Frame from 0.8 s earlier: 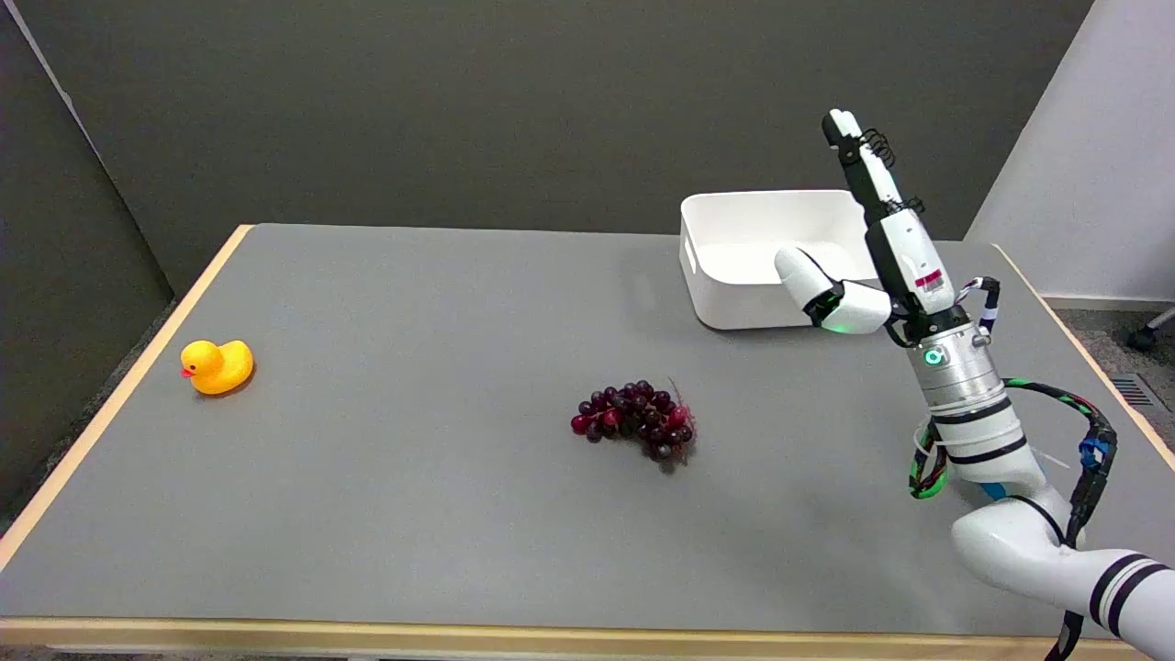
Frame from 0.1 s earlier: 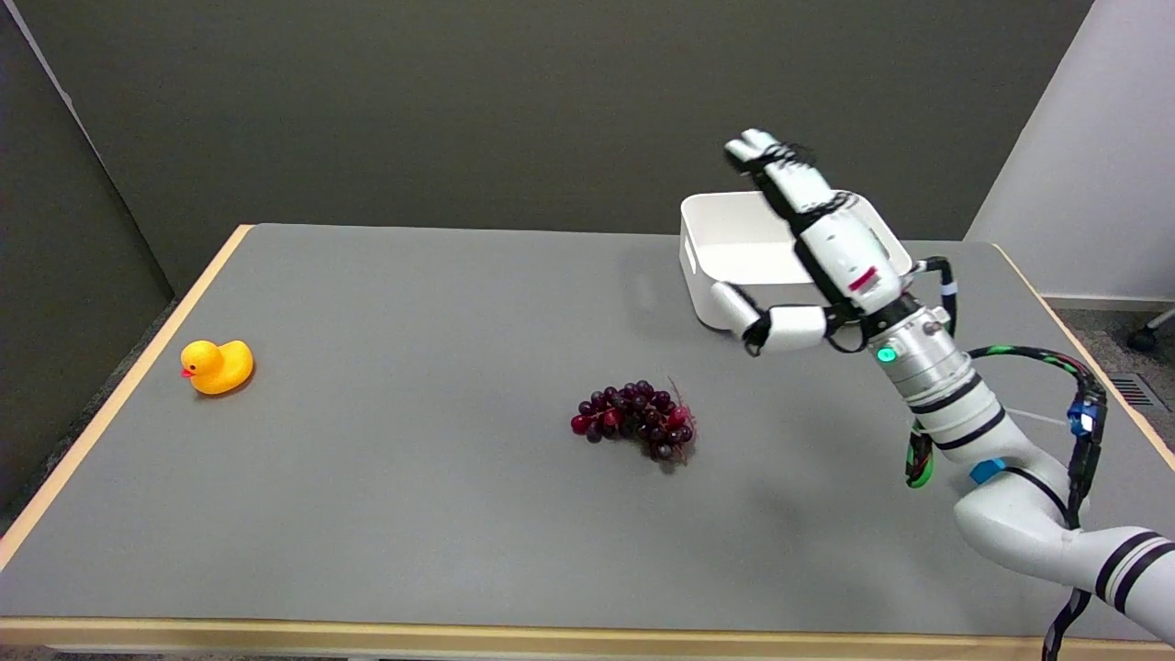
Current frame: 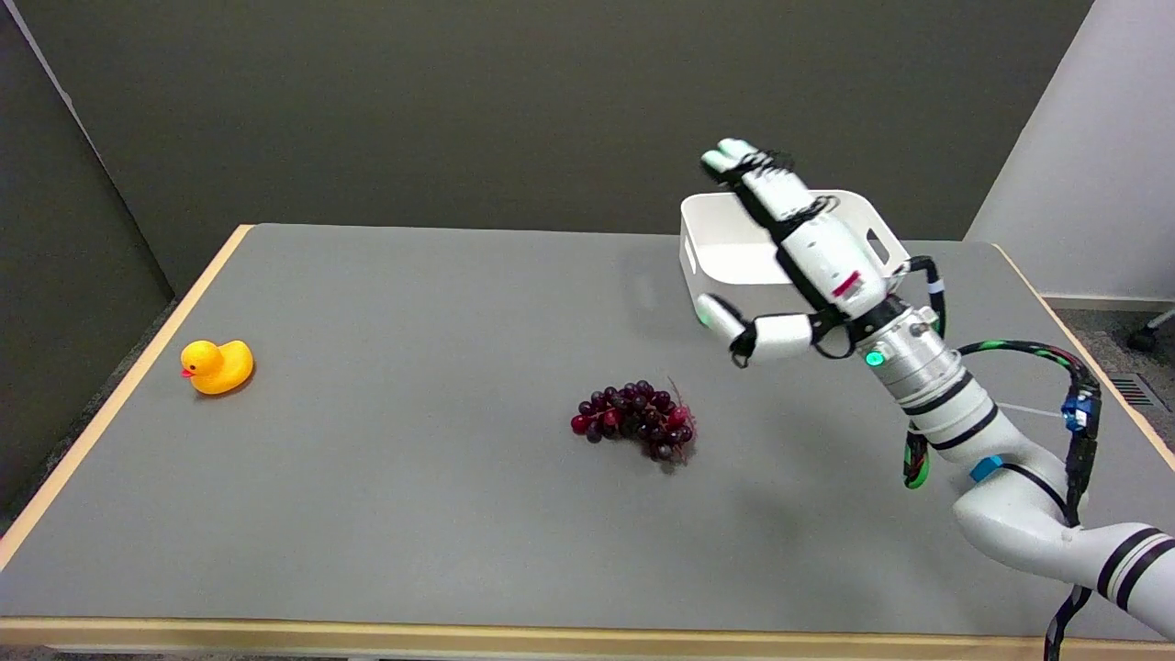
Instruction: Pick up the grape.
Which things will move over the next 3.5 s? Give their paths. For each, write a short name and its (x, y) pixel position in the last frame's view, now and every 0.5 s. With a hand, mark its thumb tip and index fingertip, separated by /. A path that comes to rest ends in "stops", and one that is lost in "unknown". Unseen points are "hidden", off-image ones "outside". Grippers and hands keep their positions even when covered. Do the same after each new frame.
dark red grape bunch: (633, 419) (633, 419) (633, 419) (632, 419) (631, 420) (630, 420) (641, 402) (653, 384)
white five-fingered robot hand: (701, 301)/(707, 158) (646, 389)/(626, 257) (633, 457)/(610, 338) (629, 455)/(606, 353) (624, 454)/(603, 367) (619, 452)/(600, 382) (616, 430)/(607, 369) (614, 408)/(614, 355)

